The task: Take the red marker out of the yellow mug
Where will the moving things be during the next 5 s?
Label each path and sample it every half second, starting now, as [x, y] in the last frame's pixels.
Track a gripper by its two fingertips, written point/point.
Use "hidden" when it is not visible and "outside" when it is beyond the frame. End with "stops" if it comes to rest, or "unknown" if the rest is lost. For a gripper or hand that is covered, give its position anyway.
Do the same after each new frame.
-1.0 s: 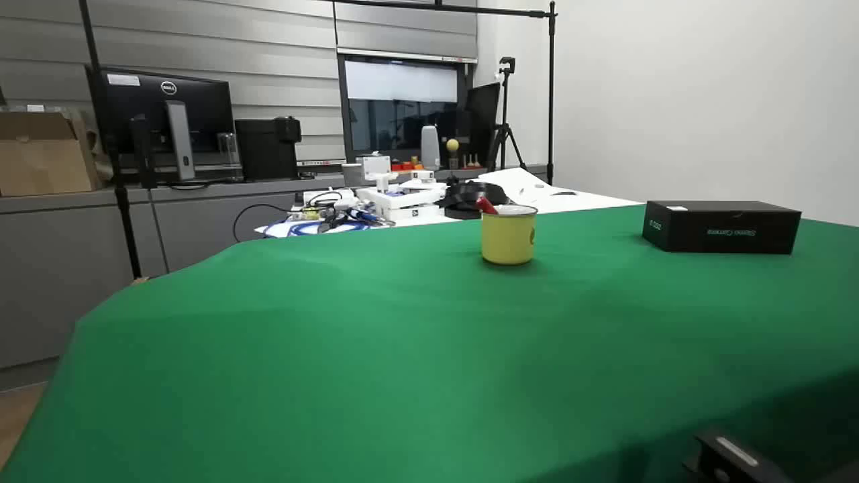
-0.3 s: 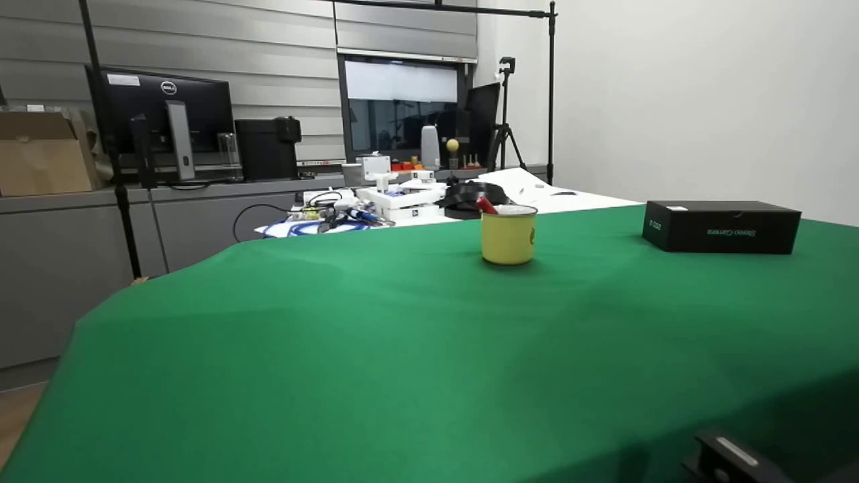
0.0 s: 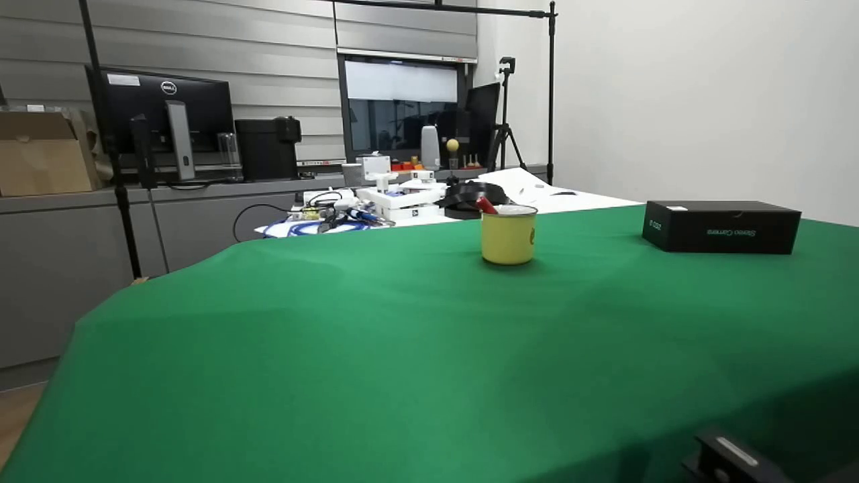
gripper: outside [732, 27]/[674, 29] [653, 60]/[622, 75] [586, 85]/[579, 98] [557, 97]/[562, 107] [557, 96]/[562, 106] [550, 97]/[558, 109] [526, 120]/[537, 135] [502, 154]/[512, 170] [493, 173]/[503, 190] [489, 185]/[499, 203]

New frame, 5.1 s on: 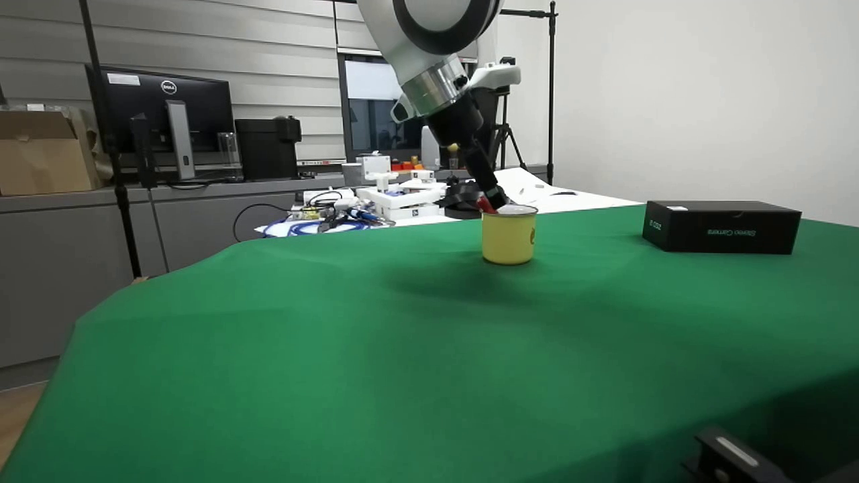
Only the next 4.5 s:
red marker: [503, 227] [504, 227] [507, 227] [510, 203] [520, 165] [537, 152] [560, 198] [583, 244] [588, 258] [582, 264]
gripper: [488, 188]/[498, 206] [488, 203]/[494, 214] [487, 205]/[489, 209] [487, 185]/[489, 189] [496, 137]/[497, 140] [521, 131]/[524, 133] [555, 181]/[560, 183] [557, 240]/[563, 244] [553, 245]/[566, 252] [522, 176]/[544, 189]

